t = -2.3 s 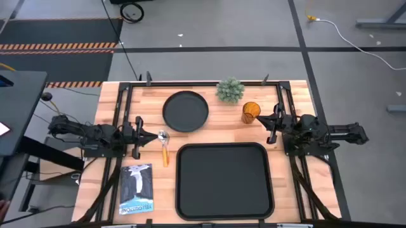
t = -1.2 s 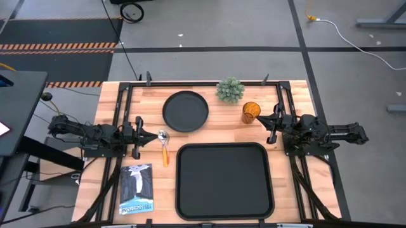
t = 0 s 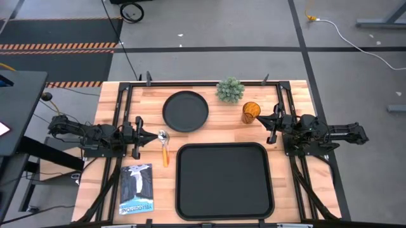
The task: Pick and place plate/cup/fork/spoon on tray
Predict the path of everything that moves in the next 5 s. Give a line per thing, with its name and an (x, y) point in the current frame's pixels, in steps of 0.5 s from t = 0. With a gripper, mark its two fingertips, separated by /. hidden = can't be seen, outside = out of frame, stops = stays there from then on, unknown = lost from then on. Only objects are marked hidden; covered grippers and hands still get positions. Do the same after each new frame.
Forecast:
amber plastic cup: (251, 113) (251, 113) (251, 113) (251, 113) (251, 113) (251, 113) (249, 114) (248, 114) (245, 115) (243, 116) (240, 117)
robot's left gripper: (158, 136)/(158, 137) (151, 129)/(151, 130) (152, 117)/(152, 118) (162, 109)/(163, 110) (176, 102)/(177, 102) (189, 101)/(189, 102) (192, 106)/(192, 107) (210, 107)/(210, 108) (224, 109)/(224, 113) (228, 115)/(227, 120) (231, 117)/(229, 123)
robot's right gripper: (256, 117)/(256, 117) (256, 117)/(256, 117) (259, 110)/(259, 109) (259, 104)/(259, 104) (265, 103)/(265, 103) (261, 105)/(261, 105) (263, 107)/(263, 107) (262, 107)/(262, 107) (258, 109)/(258, 109) (252, 112)/(252, 112) (249, 117)/(249, 117)

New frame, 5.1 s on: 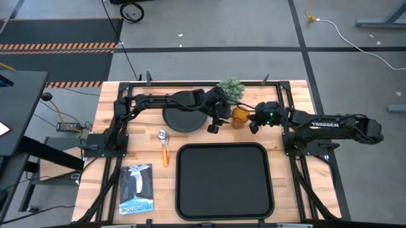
amber plastic cup: (240, 117) (239, 118) (239, 118) (238, 117) (237, 117) (238, 127) (239, 137) (250, 153) (249, 149) (250, 151) (252, 153)
robot's left gripper: (231, 118)/(229, 124) (234, 120)/(233, 124) (234, 120)/(232, 124) (233, 120)/(231, 123) (232, 121)/(231, 123) (230, 122)/(230, 123) (234, 140)/(234, 141) (246, 159)/(246, 159) (246, 156)/(246, 156) (245, 158)/(245, 159) (246, 157)/(244, 160)
robot's right gripper: (248, 118)/(248, 118) (247, 119)/(247, 119) (248, 118)/(248, 118) (247, 117)/(247, 117) (247, 117)/(247, 117) (248, 116)/(248, 116) (257, 107)/(257, 107) (258, 103)/(258, 103) stops

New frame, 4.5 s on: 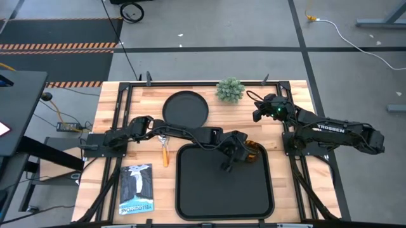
robot's left gripper: (245, 158)/(245, 159) (246, 157)/(244, 160) (249, 157)/(247, 161) (251, 154)/(248, 158) (250, 148)/(248, 153) (235, 142)/(235, 143) (217, 134)/(217, 135) (200, 122)/(200, 123) (186, 109)/(186, 110) (175, 98)/(175, 99) (165, 94)/(168, 95)
robot's right gripper: (255, 103)/(255, 103) (255, 103)/(255, 103) (255, 103)/(255, 103) (255, 104)/(255, 104) (255, 104)/(255, 104) (255, 104)/(255, 104) (254, 103)/(254, 103) (252, 102)/(252, 102) (250, 101)/(250, 101) (249, 97)/(249, 97) (247, 97)/(247, 97)

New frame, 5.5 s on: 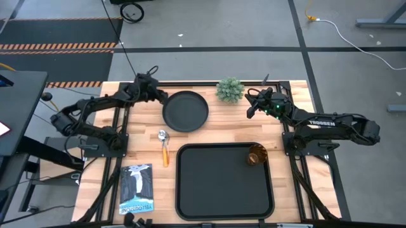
round black plate: (185, 111) (185, 111) (185, 111) (185, 111) (185, 111) (184, 112) (184, 115) (187, 118) (193, 125) (197, 135) (200, 143)
robot's left gripper: (164, 91)/(168, 93) (162, 92)/(166, 94) (163, 97)/(167, 99) (164, 102)/(168, 103) (165, 103)/(168, 104) (165, 103)/(167, 104) (166, 103)/(166, 103) (171, 103)/(171, 103) (180, 108)/(180, 108) (185, 116)/(185, 116) (187, 124)/(188, 124)

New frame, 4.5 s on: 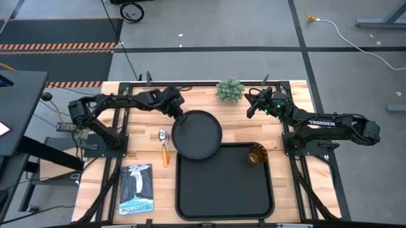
round black plate: (197, 135) (200, 143) (203, 151) (211, 162) (219, 173) (223, 178) (225, 180) (227, 181) (230, 183) stops
robot's left gripper: (185, 116)/(185, 116) (187, 124)/(188, 124) (190, 131)/(190, 131) (199, 139)/(199, 139) (209, 150)/(209, 151) (212, 154)/(212, 154) (214, 156)/(215, 156) (214, 157)/(214, 158) (217, 160)/(217, 160) (218, 160)/(219, 161) (218, 156)/(220, 160)

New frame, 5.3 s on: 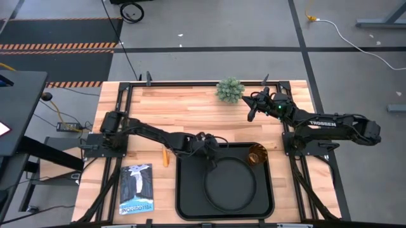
robot's left gripper: (215, 151)/(217, 156) (196, 143)/(198, 148) (181, 135)/(184, 140) (170, 133)/(174, 136) (170, 135)/(172, 136) (155, 139)/(156, 139) (164, 140)/(169, 141) (167, 143)/(171, 144) (167, 145)/(171, 146) (169, 146)/(170, 146) (178, 146)/(179, 146)
robot's right gripper: (242, 98)/(242, 98) (242, 98)/(242, 98) (242, 98)/(242, 98) (242, 97)/(242, 97) (240, 100)/(240, 100) (239, 102)/(239, 102) (238, 104)/(238, 104) (237, 105)/(237, 105) stops

